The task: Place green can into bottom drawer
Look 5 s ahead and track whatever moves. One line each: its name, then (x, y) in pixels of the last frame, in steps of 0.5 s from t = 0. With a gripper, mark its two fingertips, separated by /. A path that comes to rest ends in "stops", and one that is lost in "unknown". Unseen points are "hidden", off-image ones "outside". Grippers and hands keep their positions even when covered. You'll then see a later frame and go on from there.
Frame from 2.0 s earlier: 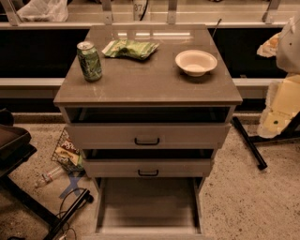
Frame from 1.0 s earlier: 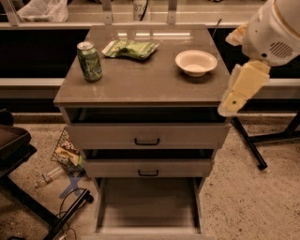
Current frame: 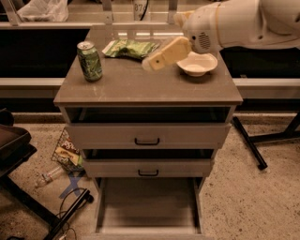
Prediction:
green soda can: (90, 61) (90, 61) (90, 61) (90, 61) (90, 61) (90, 61) (90, 61) (88, 61) (82, 60) stops
robot gripper: (147, 65)/(176, 17) (143, 57)/(175, 10) (134, 55)/(170, 9) (117, 55)/(153, 20) (103, 56)/(138, 26) (90, 58)/(125, 29) (74, 63)/(109, 33) (66, 65)/(97, 39) (67, 63)/(87, 49) (67, 63)/(85, 49) (68, 61)/(87, 48)

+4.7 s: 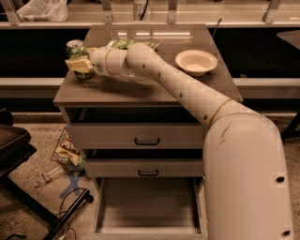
green soda can: (79, 60) (82, 57) (81, 60) (83, 76) (91, 109) (101, 129) (112, 150) (114, 162) (124, 180) (133, 190) (128, 195)
robot gripper: (67, 62)/(85, 49) (69, 60)/(88, 47) (68, 65)/(88, 49) (68, 83)/(91, 63) (75, 118)/(101, 97) (86, 138)/(110, 117) (96, 158)/(120, 137) (101, 170)/(122, 151) (114, 188)/(129, 168) (125, 198)/(139, 178) (120, 203)/(133, 183)

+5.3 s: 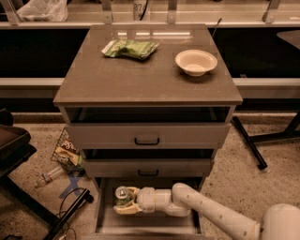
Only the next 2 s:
green soda can: (123, 199) (126, 203) (128, 208) (128, 205) (127, 205)
robot gripper: (115, 208)/(127, 188) (118, 212)/(129, 193) (121, 215)/(131, 198) (122, 213)/(131, 196) (121, 213)/(130, 196)

